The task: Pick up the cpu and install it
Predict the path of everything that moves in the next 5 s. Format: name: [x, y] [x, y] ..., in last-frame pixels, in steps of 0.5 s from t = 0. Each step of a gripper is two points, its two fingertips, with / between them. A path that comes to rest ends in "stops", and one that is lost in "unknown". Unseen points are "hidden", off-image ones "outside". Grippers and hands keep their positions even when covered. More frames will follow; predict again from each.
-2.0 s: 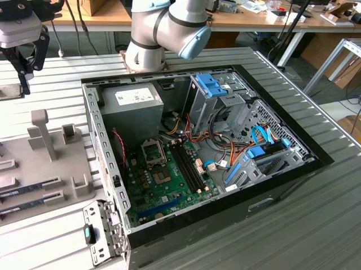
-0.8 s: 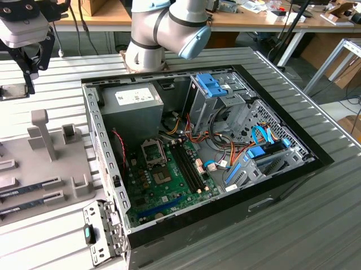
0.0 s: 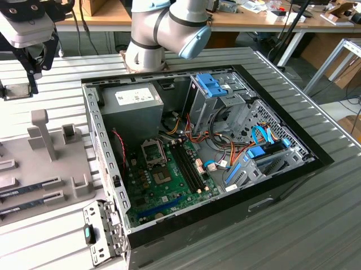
square silver CPU chip: [17, 91] [20, 91] [22, 91] [25, 91] [27, 91] [30, 90] [33, 90] [36, 90] [38, 90] [41, 90] [43, 90]
gripper: [33, 90]/[5, 92] [35, 90]/[6, 92] [37, 90]/[8, 92] [39, 90]/[11, 92] [41, 89]/[13, 92] [44, 89]/[17, 92] [47, 89]/[20, 92] [50, 89]/[23, 91] [53, 89]/[26, 91] [55, 89]/[28, 91] [57, 88]/[31, 91]

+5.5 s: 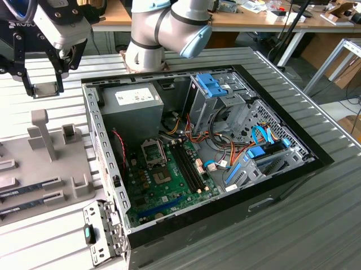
square silver CPU chip: [46, 89] [48, 89] [50, 89] [52, 89] [55, 89] [58, 89] [60, 89] [62, 88] [64, 88] [67, 88] [69, 88]
gripper: [59, 88]/[33, 91] [61, 88]/[35, 91] [63, 88]/[37, 91] [65, 88]/[39, 90] [67, 88]/[42, 90] [70, 88]/[45, 90] [72, 88]/[47, 90] [75, 87]/[50, 90] [77, 87]/[52, 90] [79, 87]/[54, 89] [81, 87]/[56, 89]

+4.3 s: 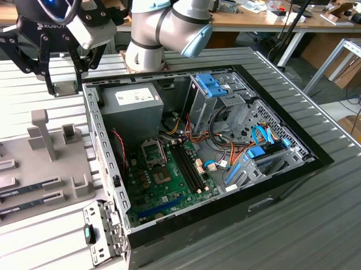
square silver CPU chip: [65, 88] [68, 88] [71, 88] [73, 88] [75, 87] [78, 87] [80, 87] [83, 87] [86, 87] [89, 87] [92, 87]
gripper: [78, 87]/[54, 90] [80, 87]/[56, 89] [83, 87]/[59, 89] [85, 87]/[61, 89] [88, 87]/[64, 89] [90, 86]/[66, 89] [92, 86]/[69, 88] [95, 86]/[72, 88] [97, 86]/[74, 88] [99, 86]/[77, 88] [103, 86]/[80, 88]

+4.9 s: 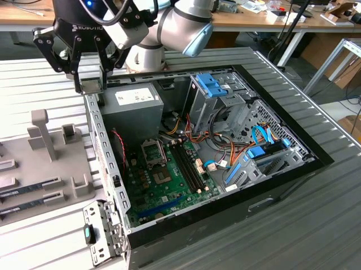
square silver CPU chip: [91, 87] [94, 87] [96, 87] [99, 86] [101, 86] [104, 86] [106, 86] [108, 86] [110, 86] [112, 86] [114, 86]
gripper: [102, 86]/[79, 88] [105, 86]/[82, 88] [107, 85]/[85, 87] [109, 85]/[87, 87] [112, 85]/[91, 87] [114, 85]/[92, 87] [116, 85]/[95, 87] [119, 85]/[97, 87] [120, 85]/[99, 87] [122, 85]/[101, 87] [124, 85]/[103, 87]

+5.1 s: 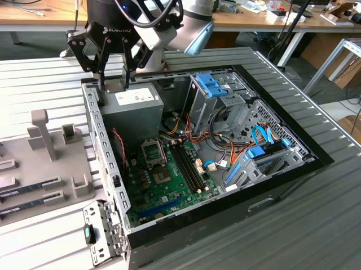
square silver CPU chip: [115, 86] [116, 86] [118, 86] [120, 86] [122, 85] [125, 85] [127, 85] [130, 85] [132, 85] [135, 85] [137, 85]
gripper: [124, 85]/[104, 87] [126, 85]/[105, 87] [128, 85]/[107, 87] [129, 85]/[109, 87] [131, 85]/[111, 86] [134, 84]/[114, 86] [136, 84]/[116, 86] [139, 84]/[119, 86] [141, 84]/[121, 86] [143, 84]/[124, 86] [145, 84]/[126, 86]

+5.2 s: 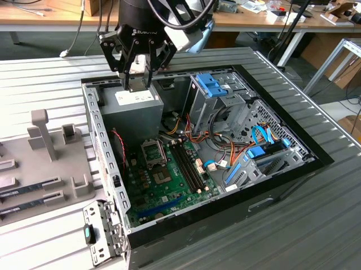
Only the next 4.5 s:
square silver CPU chip: [138, 85] [140, 85] [143, 85] [145, 85] [146, 86] [148, 86] [152, 88] [154, 89] stops
gripper: [146, 84]/[127, 86] [148, 84]/[130, 86] [150, 84]/[132, 86] [152, 84]/[134, 85] [154, 84]/[136, 85] [155, 85]/[137, 87] [160, 88]/[142, 90] [161, 88]/[143, 90] stops

